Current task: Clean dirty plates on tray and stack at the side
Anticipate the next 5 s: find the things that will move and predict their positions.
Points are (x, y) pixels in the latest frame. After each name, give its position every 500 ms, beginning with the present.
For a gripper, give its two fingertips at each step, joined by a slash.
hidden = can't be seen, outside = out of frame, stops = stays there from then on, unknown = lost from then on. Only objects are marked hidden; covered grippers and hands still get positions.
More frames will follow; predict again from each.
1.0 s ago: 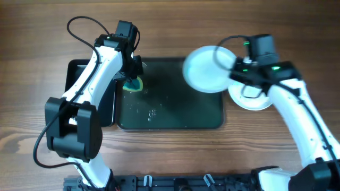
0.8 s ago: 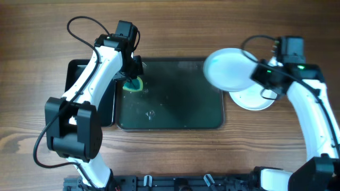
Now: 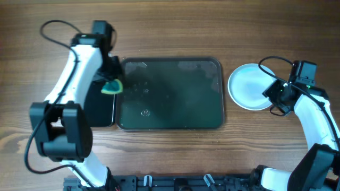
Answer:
green and yellow sponge: (112, 86) (102, 93) (101, 91) stops
robot's left gripper: (109, 78)/(109, 78) (93, 87)/(102, 86) (79, 71)/(106, 67) (76, 63)/(105, 58) (77, 63)/(105, 58) (77, 63)/(106, 58) (77, 63)/(106, 58) (77, 63)/(106, 58) (77, 63)/(106, 58) (75, 59)/(108, 57) (81, 89)/(112, 89)
robot's right gripper: (265, 91)/(275, 100) (247, 84)/(263, 94) (254, 72)/(277, 82) (267, 97)/(297, 103) (269, 101)/(302, 105) (254, 93)/(288, 86) (241, 99)/(269, 93) (237, 101)/(265, 95) stops

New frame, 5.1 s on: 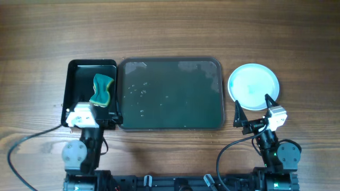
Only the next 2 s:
robot's left gripper: (83, 93)/(114, 93) (87, 99)/(116, 99) (90, 101)/(118, 101) stops

